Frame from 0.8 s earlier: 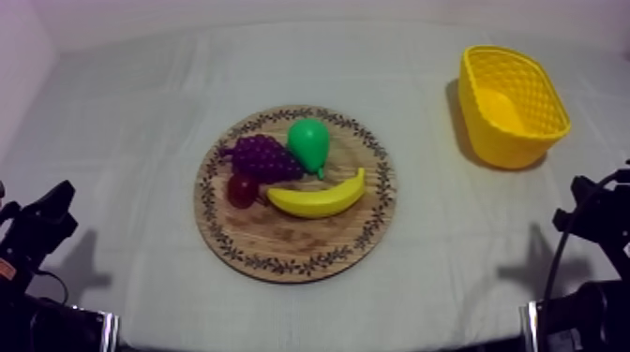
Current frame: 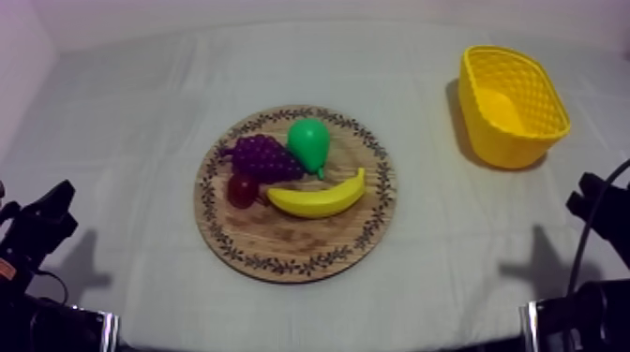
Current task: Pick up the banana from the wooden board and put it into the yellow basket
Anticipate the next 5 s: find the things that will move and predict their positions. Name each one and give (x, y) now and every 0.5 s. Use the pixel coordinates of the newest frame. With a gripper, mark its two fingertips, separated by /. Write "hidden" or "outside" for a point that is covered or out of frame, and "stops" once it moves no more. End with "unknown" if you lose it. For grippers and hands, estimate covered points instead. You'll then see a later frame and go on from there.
robot's right gripper: (586, 177)/(586, 178) (621, 77)/(621, 77) outside (440, 106)/(440, 103) (399, 231)/(398, 223) (390, 249)/(390, 179) (371, 238)/(374, 164) (339, 209)/(344, 145) (326, 209)/(332, 156) (322, 215)/(327, 167) (323, 211)/(323, 185)

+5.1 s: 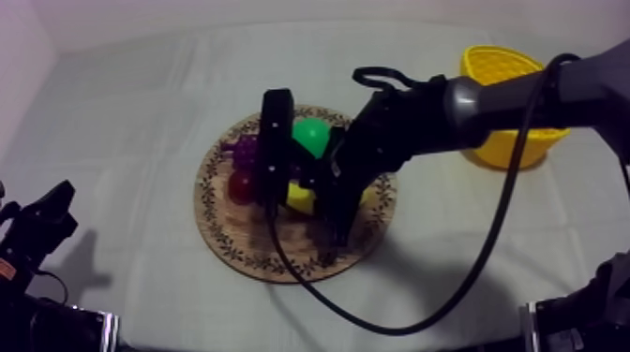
yellow toy banana: (325, 199) (331, 173) (421, 88) (482, 54) (502, 94) hidden hidden hidden hidden hidden hidden
robot's right gripper: (322, 213)/(322, 187) (321, 193)/(325, 164) (383, 75)/(397, 54) (484, 53)/(501, 42) (507, 92)/(523, 83) (497, 97)/(524, 89) (522, 83)/(525, 83) (555, 106)/(556, 106) (568, 169)/(569, 169) (581, 183)/(582, 183) (584, 179)/(585, 179)

